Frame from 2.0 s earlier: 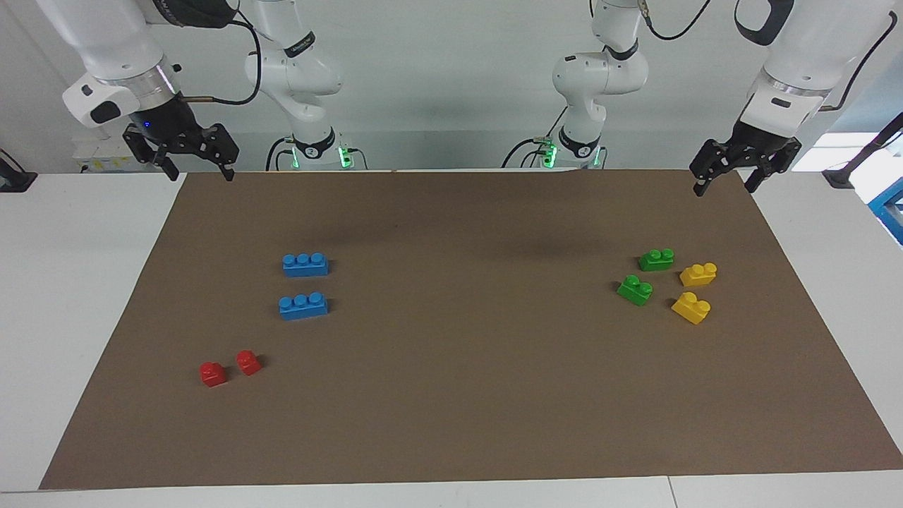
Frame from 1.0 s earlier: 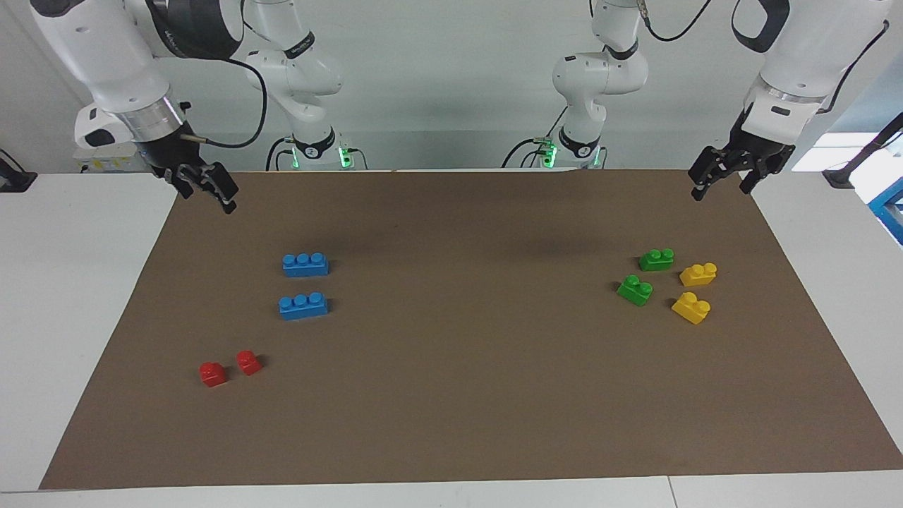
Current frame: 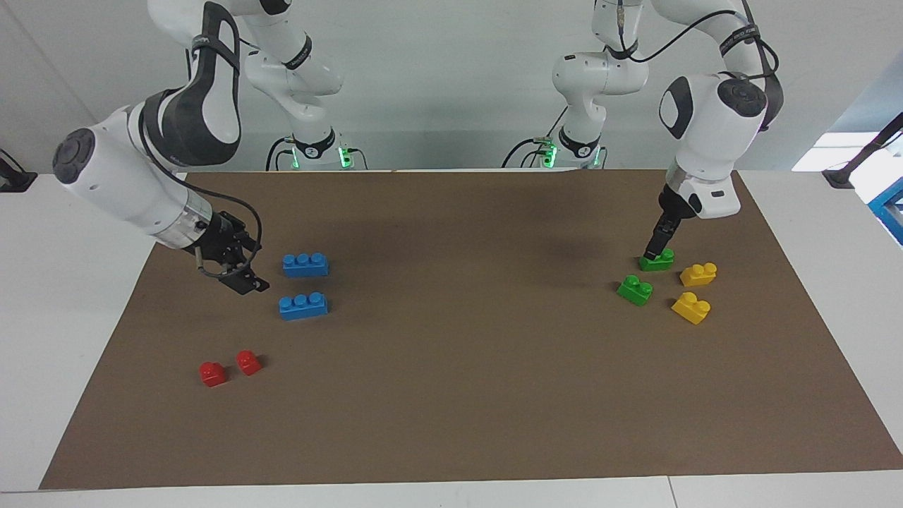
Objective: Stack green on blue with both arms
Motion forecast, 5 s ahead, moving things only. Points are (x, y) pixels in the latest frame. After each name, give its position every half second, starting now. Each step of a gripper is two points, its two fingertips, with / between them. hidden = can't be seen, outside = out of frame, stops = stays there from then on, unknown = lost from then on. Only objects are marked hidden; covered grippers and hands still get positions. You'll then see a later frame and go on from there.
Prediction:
blue three-stud brick: (303, 306) (303, 306) (303, 306) (303, 306) (306, 304) (311, 300) (317, 295) (388, 270) (454, 256) (468, 260) (473, 266)
green two-stud brick: (635, 291) (635, 291) (635, 291) (635, 291) (635, 285) (637, 274) (638, 262) (604, 248) (564, 245) (513, 241) (491, 242)
robot's left gripper: (652, 257)/(665, 230) (645, 291)/(654, 263) (643, 306)/(652, 278) (643, 310)/(651, 281) (640, 305)/(643, 295) (646, 303)/(649, 293) (651, 281)/(653, 269) (618, 261)/(616, 248) (577, 259)/(572, 247) (519, 255)/(515, 243) (501, 254)/(498, 243)
robot's right gripper: (258, 251)/(265, 287) (267, 276)/(269, 313) (275, 287)/(277, 323) (286, 293)/(286, 328) (289, 295)/(290, 328) (295, 300)/(298, 320) (306, 297)/(308, 309) (379, 264)/(382, 277) (449, 253)/(451, 264) (464, 257)/(465, 268) (463, 264)/(463, 275)

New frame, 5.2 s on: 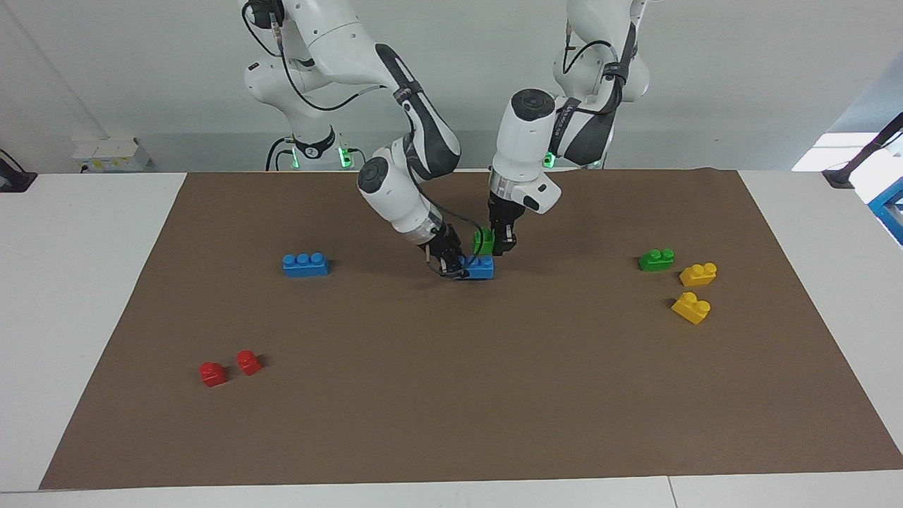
green two-stud brick: (487, 243) (485, 250) (486, 257) (483, 260) stops
robot's left gripper: (498, 255)/(495, 245) (497, 264)/(494, 253) (497, 270)/(495, 259) (496, 274)/(494, 263) (487, 272)/(486, 262) (487, 276)/(486, 265) (491, 282)/(490, 260) (524, 283)/(524, 254) (583, 283)/(588, 253) (642, 261)/(663, 237) (676, 230)/(712, 215)
robot's right gripper: (466, 264)/(466, 276) (465, 268)/(466, 279) (465, 270)/(465, 282) (464, 270)/(465, 282) (464, 270)/(465, 281) (464, 270)/(465, 281) (464, 270)/(465, 281) (463, 264)/(464, 286) (453, 258)/(453, 289) (415, 254)/(421, 285) (364, 261)/(380, 286)

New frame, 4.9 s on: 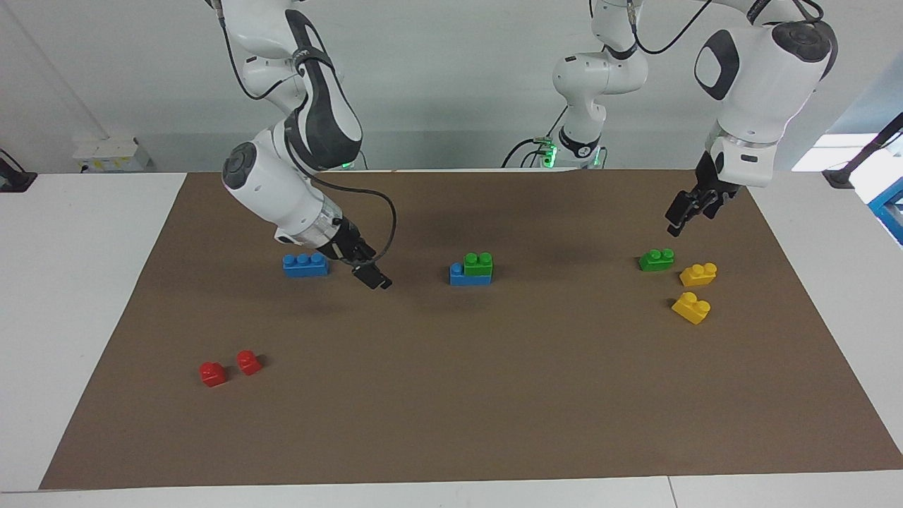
robot's left gripper: (676, 233)/(709, 216) (689, 220)/(730, 209) (687, 211)/(728, 201) (683, 202)/(724, 194) (683, 202)/(726, 195) stops
robot's right gripper: (373, 257)/(388, 285) (318, 276)/(347, 291) (265, 268)/(307, 272) (230, 219)/(278, 217) (225, 191)/(273, 189) (214, 187)/(264, 187) (205, 189)/(255, 190) (204, 189)/(253, 191) (195, 191)/(244, 193) (193, 201)/(243, 203) (191, 200)/(241, 202)

